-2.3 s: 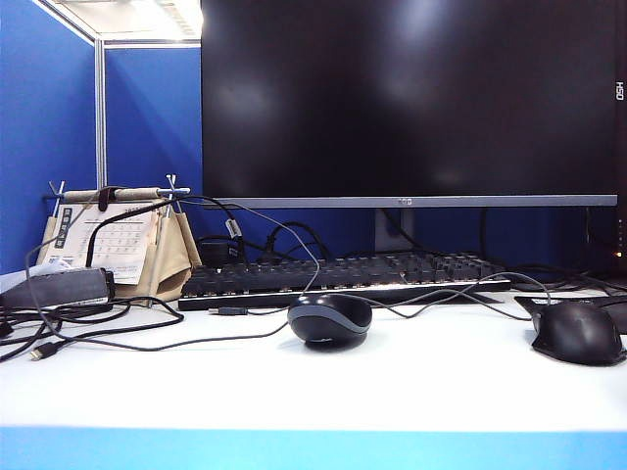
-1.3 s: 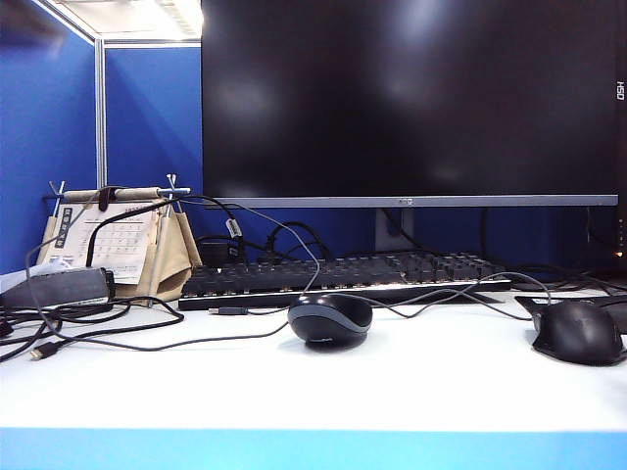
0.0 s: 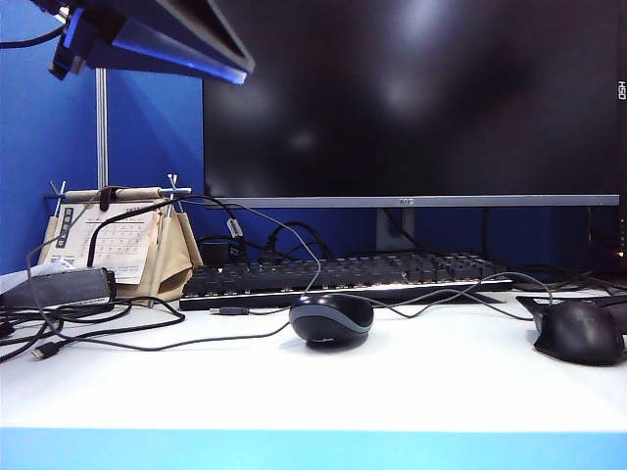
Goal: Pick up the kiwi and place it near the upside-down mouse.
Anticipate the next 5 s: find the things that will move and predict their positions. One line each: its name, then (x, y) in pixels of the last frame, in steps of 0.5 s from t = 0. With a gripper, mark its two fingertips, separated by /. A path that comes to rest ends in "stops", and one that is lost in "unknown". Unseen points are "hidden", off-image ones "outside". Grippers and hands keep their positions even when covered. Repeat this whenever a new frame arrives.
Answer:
brown kiwi: hidden hidden hidden hidden hidden hidden hidden hidden hidden (623, 152) (506, 133)
robot's left gripper: (252, 77)/(257, 72) (227, 125)/(232, 119) (224, 129)/(229, 123) (224, 133)/(229, 127) (215, 144)/(220, 138) (215, 144)/(220, 137) (217, 141)/(223, 134) (223, 135)/(228, 128) (227, 130)/(232, 122) (239, 112)/(244, 105) (239, 112)/(244, 105)
robot's right gripper: outside outside outside outside outside outside outside outside outside outside (452, 107)/(489, 131)

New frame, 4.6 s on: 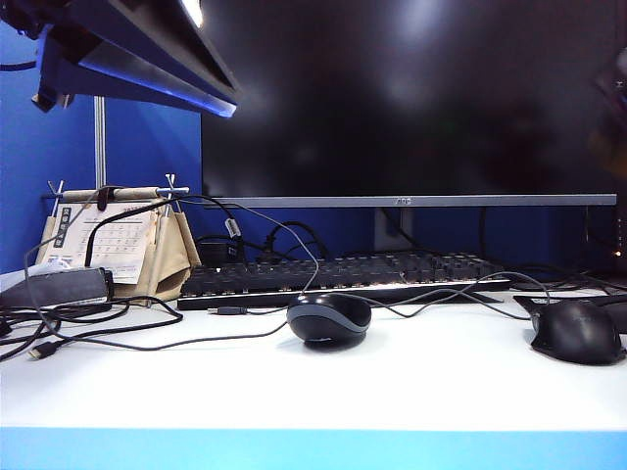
brown kiwi: (623, 152) (460, 126) (407, 225) (333, 289) (325, 320) (321, 333) (331, 333) (325, 333) stops
robot's left gripper: (239, 112)/(244, 106) (238, 114)/(242, 108) (237, 116)/(241, 109) (243, 106)/(247, 100) (232, 122)/(237, 116) (232, 122)/(237, 116) (232, 122)/(237, 116) (233, 121)/(237, 115) (229, 124)/(234, 117) outside outside
robot's right gripper: (590, 162)/outside (413, 122)/(452, 148) (374, 252)/(421, 278) (267, 311)/(324, 326) (283, 365)/(340, 374) (280, 362)/(350, 370) (290, 352)/(364, 365) (270, 303)/(343, 323) (268, 243)/(339, 268) (448, 22)/(488, 37) outside

